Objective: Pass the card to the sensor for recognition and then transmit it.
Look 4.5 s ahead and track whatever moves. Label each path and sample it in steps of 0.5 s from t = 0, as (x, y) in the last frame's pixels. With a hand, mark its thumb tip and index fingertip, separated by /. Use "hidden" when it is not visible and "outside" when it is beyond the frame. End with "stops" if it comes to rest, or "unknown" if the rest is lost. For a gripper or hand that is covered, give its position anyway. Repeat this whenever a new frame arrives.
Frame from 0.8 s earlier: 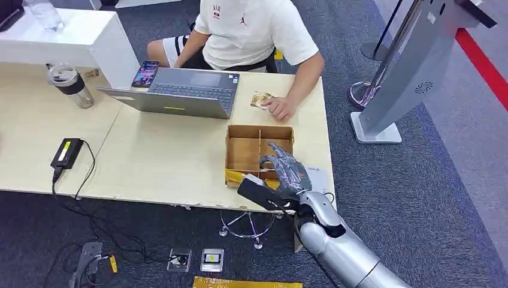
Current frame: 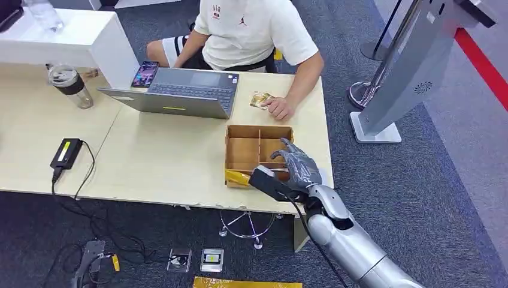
small printed card: (275, 169) (275, 169) (275, 169) (275, 169) (284, 150) (275, 134) (266, 118) (270, 107) (291, 102) (304, 99)
robot hand: (275, 172)/(271, 157) (281, 171)/(277, 157) (283, 171)/(280, 161) (283, 169)/(281, 162) (286, 151)/(283, 146) (275, 138)/(272, 131) (264, 124)/(261, 117) (260, 114)/(258, 102) (268, 109)/(264, 86) (272, 106)/(268, 76)
human hand: (269, 99)/(262, 104) (269, 99)/(262, 104) (269, 99)/(262, 104) (270, 99)/(263, 104) (270, 99)/(263, 105) (267, 98)/(261, 105) (264, 96)/(258, 104) (271, 95)/(267, 105) (293, 95)/(293, 106) (306, 95)/(309, 107)

